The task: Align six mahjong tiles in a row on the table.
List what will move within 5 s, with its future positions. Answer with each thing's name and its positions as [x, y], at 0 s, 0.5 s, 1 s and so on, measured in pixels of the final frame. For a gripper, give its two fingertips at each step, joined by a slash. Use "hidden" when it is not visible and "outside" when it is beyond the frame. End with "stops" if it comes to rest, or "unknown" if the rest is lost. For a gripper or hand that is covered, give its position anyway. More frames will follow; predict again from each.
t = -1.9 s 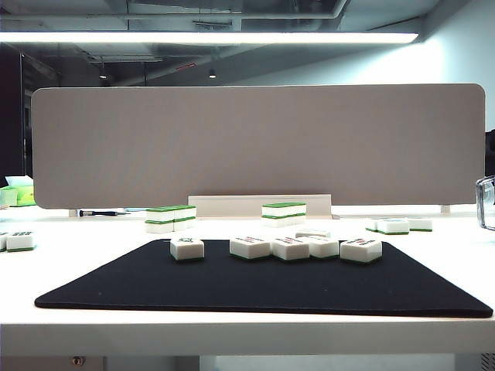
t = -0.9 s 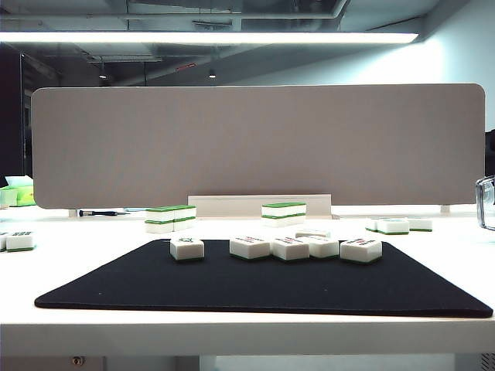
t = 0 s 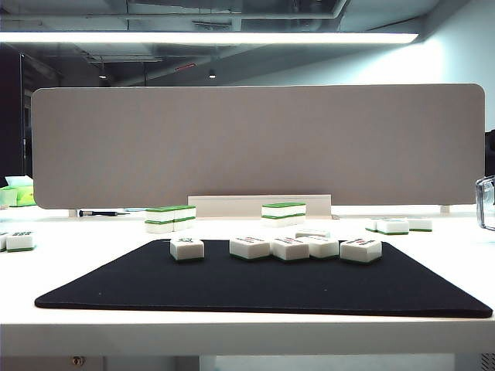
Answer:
robot's left gripper: outside outside outside outside outside outside [153, 38]/[155, 36] [177, 130]/[180, 130] [184, 210]/[204, 211] [169, 227]/[186, 235] [177, 240]/[192, 249]

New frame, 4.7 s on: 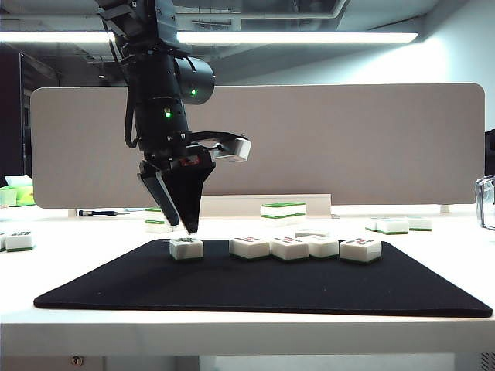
mahjong tile with green bird: [186, 249] [186, 249] [197, 250] [206, 254] [197, 256] [180, 256] stops
mahjong tile with green bamboo: [318, 247] [318, 247] [318, 247] [318, 247] [318, 247] [318, 247] [318, 247] [318, 247] [318, 247] [283, 221] [225, 243]
robot's left gripper: [177, 225]/[194, 233] [180, 253]/[192, 261] [195, 255]/[203, 261] [221, 261]/[217, 270] [190, 260]/[182, 268] [190, 251]/[179, 264] [312, 189]/[344, 193] [305, 233]/[337, 244] [312, 247]/[331, 255] [289, 197]/[303, 205] [226, 243]/[227, 251]

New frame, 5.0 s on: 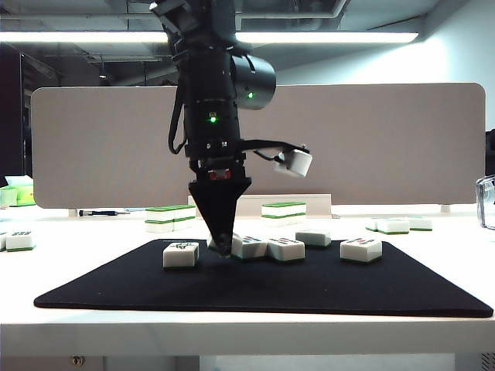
mahjong tile with green bamboo: [224, 244] [214, 254] stops
mahjong tile with green bamboo: [312, 239] [312, 239] [312, 239] [312, 239] [312, 239] [312, 239] [315, 239] [297, 231] [225, 206] [212, 230] [234, 239]
mahjong tile with red markings: [248, 248] [248, 248] [248, 248] [248, 248] [248, 248] [248, 248] [248, 248] [248, 248] [248, 248] [248, 248] [263, 252]
robot's left gripper: [226, 244]/[226, 252] [216, 254]/[216, 263] [216, 254]/[215, 267] [246, 198]/[263, 209] [292, 195]/[329, 191] [295, 225]/[333, 224] [301, 235]/[338, 236] [299, 212]/[324, 212] [227, 201]/[242, 206] [210, 232]/[224, 241] [232, 235]/[247, 244]

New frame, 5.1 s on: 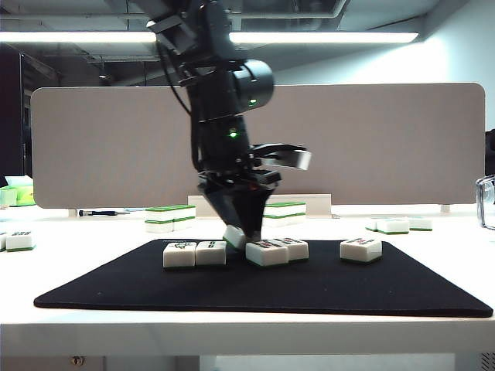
mahjong tile with green bird: [180, 256] [180, 256] [177, 256] [162, 258] [155, 258] [154, 258] stops
mahjong tile with green bamboo: [210, 254] [210, 254] [208, 254] [192, 255] [186, 256] [185, 256] stops
mahjong tile with green bamboo: [241, 240] [249, 244] [240, 248] [224, 250] [216, 251] [213, 252] [213, 252] [213, 252] [213, 252] [211, 252] [208, 251]
mahjong tile with red markings: [267, 254] [280, 261] [280, 261] [280, 261] [280, 261] [280, 261] [280, 261] [271, 258] [258, 253] [240, 250] [240, 251]
robot's left gripper: [240, 236]/[256, 245] [251, 243]/[266, 251] [241, 245]/[249, 254] [218, 249]/[225, 257] [214, 248]/[222, 256] [207, 253]/[217, 264] [251, 213]/[277, 215] [264, 248]/[291, 255] [251, 252]/[267, 262] [227, 246]/[239, 256] [242, 229]/[261, 239]

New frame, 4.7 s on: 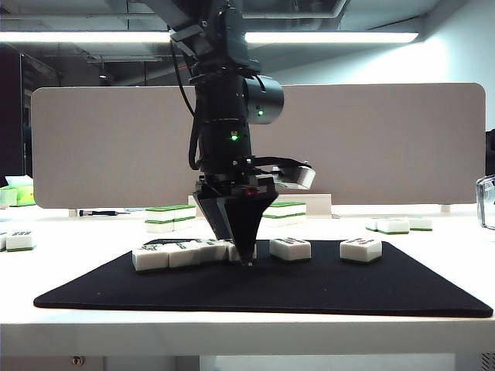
mahjong tile with red markings: [290, 250] [290, 250] [290, 250] [282, 249] [267, 249] [261, 250] stops
mahjong tile with red markings: [360, 250] [360, 250] [360, 250] [360, 250] [360, 250] [360, 250] [360, 250] [357, 249] [348, 245] stops
robot's left gripper: [229, 250]/[247, 261] [256, 223]/[277, 231] [288, 234]/[313, 245] [277, 246]/[292, 255] [253, 245]/[266, 254] [260, 236]/[282, 244] [348, 220]/[385, 224] [324, 243]/[357, 260] [290, 225]/[321, 243] [335, 208]/[373, 212] [333, 231]/[371, 240]

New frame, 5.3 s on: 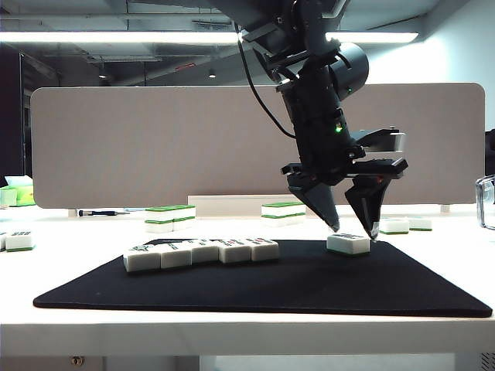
mahjong tile with green bird: [142, 259] [142, 259] [142, 259] [140, 259] [130, 261] [128, 261] [128, 261] [121, 261] [101, 263] [94, 264] [94, 264]
mahjong tile with green bamboo: [174, 257] [174, 257] [174, 257] [172, 257] [163, 258] [160, 258] [160, 258] [155, 258] [136, 260] [129, 260] [129, 260]
mahjong tile with green bamboo: [201, 252] [201, 252] [201, 252] [200, 252] [192, 253] [189, 254] [189, 254] [184, 254] [167, 255] [160, 256] [160, 256]
mahjong tile with red markings: [233, 252] [233, 252] [233, 252] [231, 252] [224, 254] [221, 254] [221, 254] [217, 254] [200, 256] [194, 257] [194, 257]
mahjong tile with red markings: [260, 250] [260, 250] [260, 250] [259, 251] [255, 251] [253, 252] [252, 252] [246, 252] [231, 254] [225, 255] [225, 255]
mahjong tile with red markings: [348, 245] [348, 245] [346, 245] [320, 236] [277, 243] [279, 247] [279, 249] [273, 251] [258, 252] [253, 253] [253, 253]
robot's left gripper: [338, 228]/[376, 237] [328, 237]/[364, 247] [335, 237]/[360, 244] [310, 226]/[332, 232] [262, 236]/[282, 242] [267, 240]/[288, 244] [274, 220]/[298, 224] [288, 252]/[299, 255] [253, 168]/[262, 168] [206, 57]/[218, 54] [176, 44]/[188, 40]

